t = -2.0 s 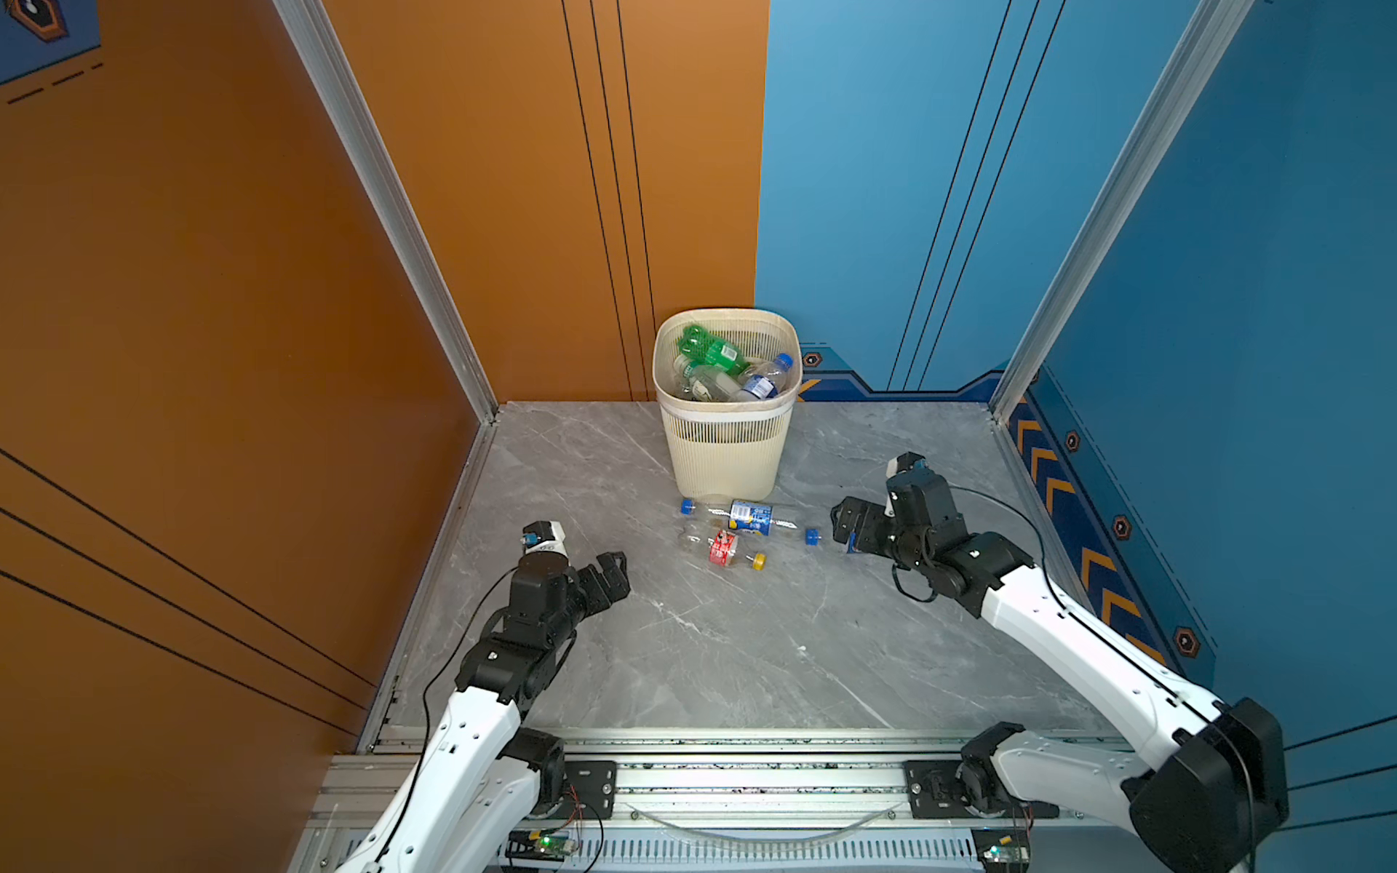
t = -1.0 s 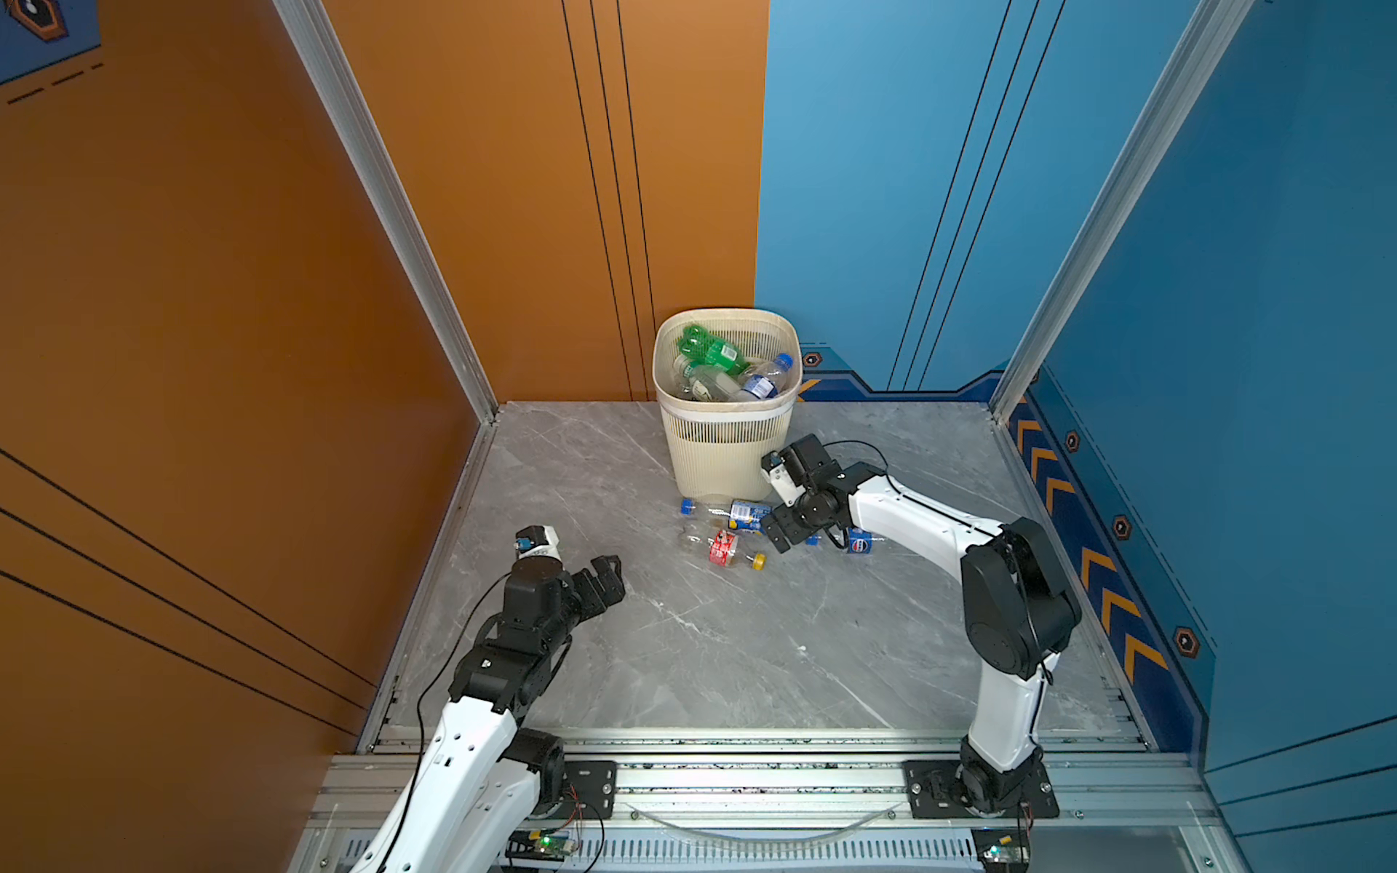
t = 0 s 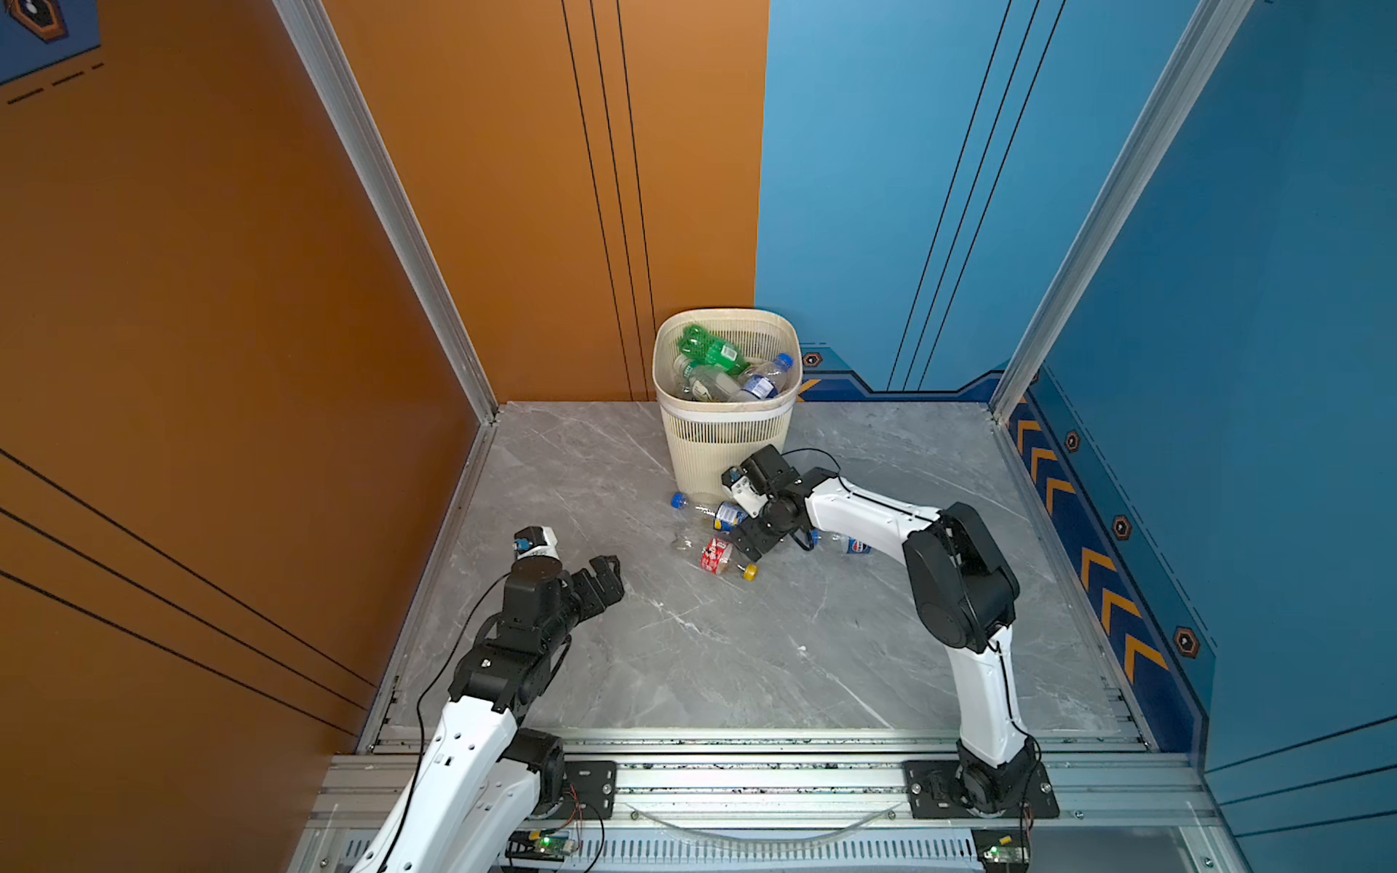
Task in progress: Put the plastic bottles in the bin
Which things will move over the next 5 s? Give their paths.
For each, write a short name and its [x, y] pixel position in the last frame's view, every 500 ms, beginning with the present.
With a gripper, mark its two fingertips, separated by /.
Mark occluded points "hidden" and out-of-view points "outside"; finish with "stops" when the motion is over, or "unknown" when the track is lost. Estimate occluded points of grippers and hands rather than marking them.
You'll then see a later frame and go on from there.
large clear bottle with blue-yellow label: [727, 515] [718, 515] [693, 503] [713, 368] [720, 322] [717, 340] [715, 379] stops
robot's left gripper: [569, 584]/[616, 561] [572, 599]/[617, 573] [578, 613]/[619, 584] [581, 613]/[620, 583] [581, 613]/[621, 583] [582, 614]/[620, 582] [586, 611]/[625, 579] [624, 610]/[666, 581] [666, 591]/[703, 564] [669, 587]/[708, 558] [686, 580]/[715, 556]
robot's right gripper: [740, 548]/[772, 517] [734, 554]/[756, 531] [709, 541]/[730, 515] [724, 423]/[754, 397] [737, 365]/[766, 341] [735, 370]/[760, 345] [738, 370]/[786, 334] [832, 450]/[894, 435] [863, 490]/[924, 485] [878, 493]/[939, 491] [886, 493]/[947, 493]

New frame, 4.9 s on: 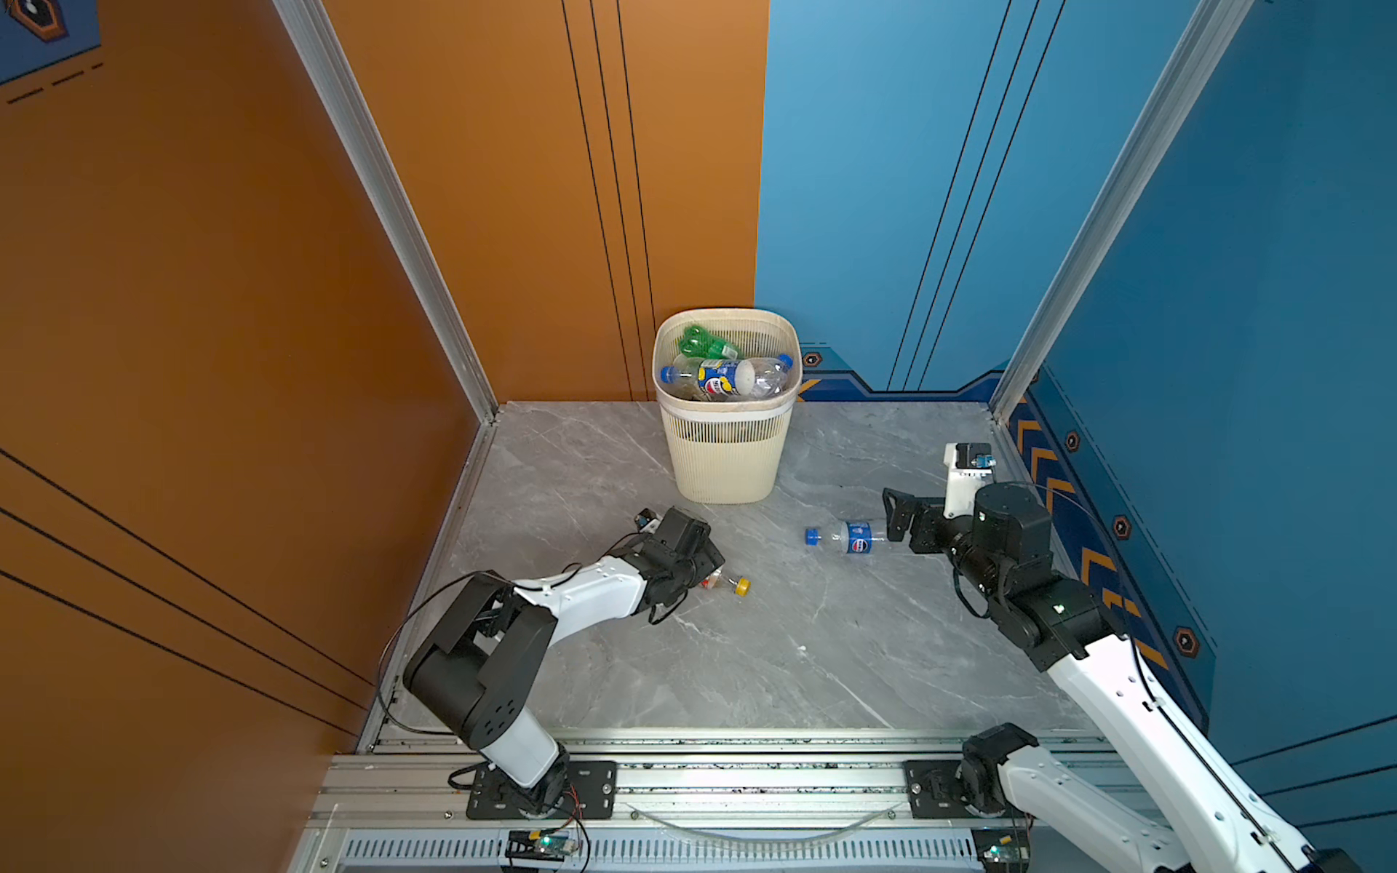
red-label bottle with yellow cap: [703, 570] [689, 553] [669, 490] [673, 366] [701, 296] [723, 297] [749, 336] stops
robot's left gripper: [681, 579]/[715, 552] [690, 577]/[713, 559] [664, 520]/[688, 504] [656, 361]/[684, 349] [691, 295]/[717, 285] [707, 286]/[741, 272] [667, 297]/[712, 278] [604, 476]/[654, 464] [583, 532]/[633, 517] [574, 540]/[624, 524] [567, 546]/[616, 528]
robot's right gripper: [886, 493]/[947, 493] [887, 492]/[948, 493] [886, 492]/[946, 494] [887, 493]/[946, 498] [891, 496]/[949, 503] [894, 499]/[952, 507] [890, 500]/[947, 510] [871, 516]/[921, 544] [844, 529]/[888, 565] [847, 525]/[885, 566] [842, 513]/[877, 553]

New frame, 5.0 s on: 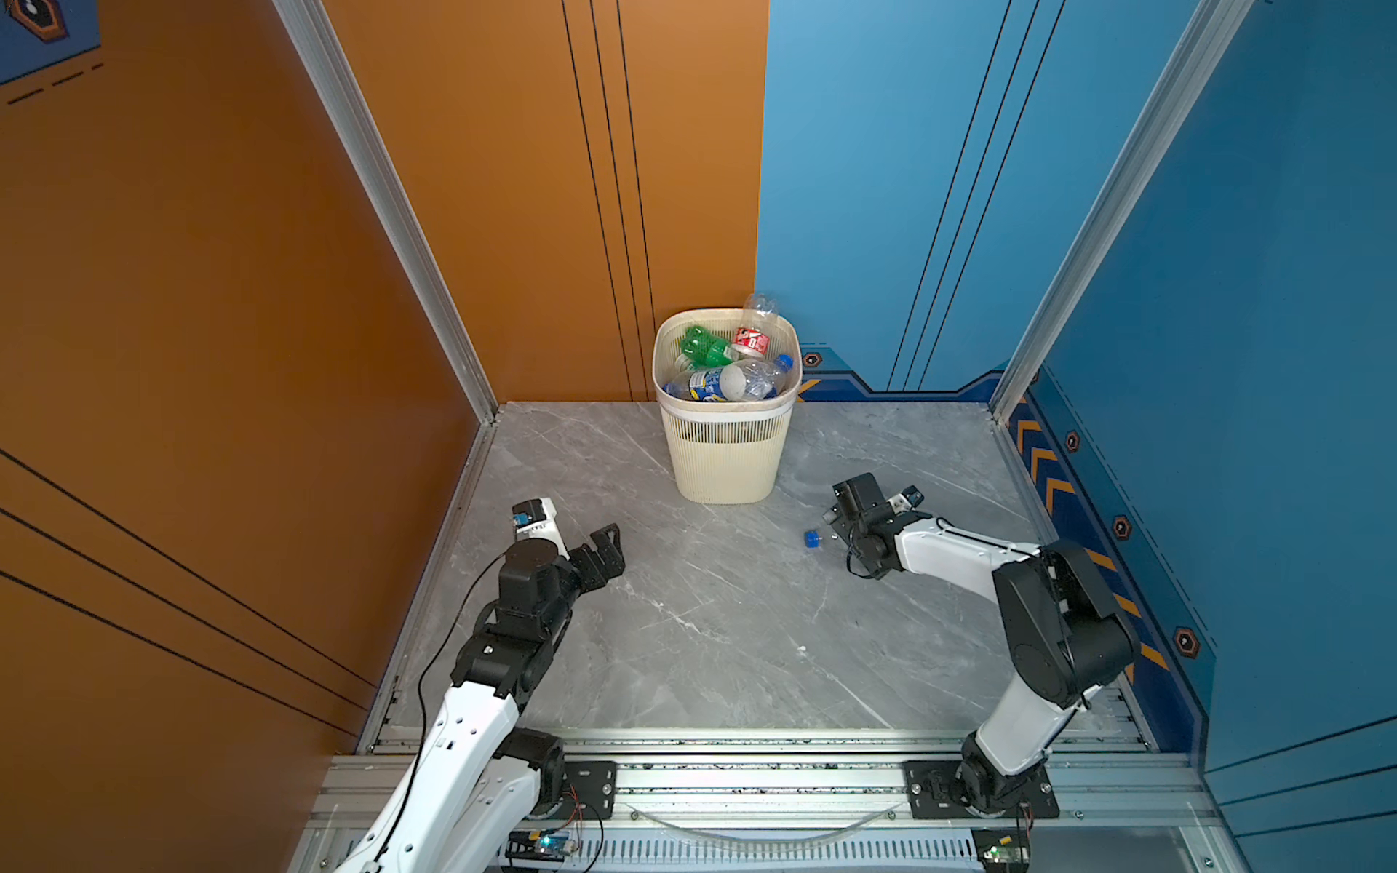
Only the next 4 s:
small blue-label bottle with blue cap: [849, 526] [851, 533] [845, 495] [822, 423] [799, 350] [788, 330] [784, 346] stops
robot's left gripper: [566, 546]/[616, 528] [562, 549]/[611, 529] [561, 558]/[609, 537] [559, 560]/[607, 539] [557, 567]/[604, 544] [556, 572]/[602, 548] [554, 564]/[601, 540] [540, 535]/[592, 515] [532, 548]/[586, 539]
robot's right gripper: [841, 513]/[875, 553] [840, 522]/[861, 542] [832, 477]/[856, 493] [830, 361]/[861, 371] [785, 321]/[816, 326] [742, 328]/[791, 331] [808, 304]/[864, 313] [894, 506]/[958, 512] [913, 538]/[973, 546]

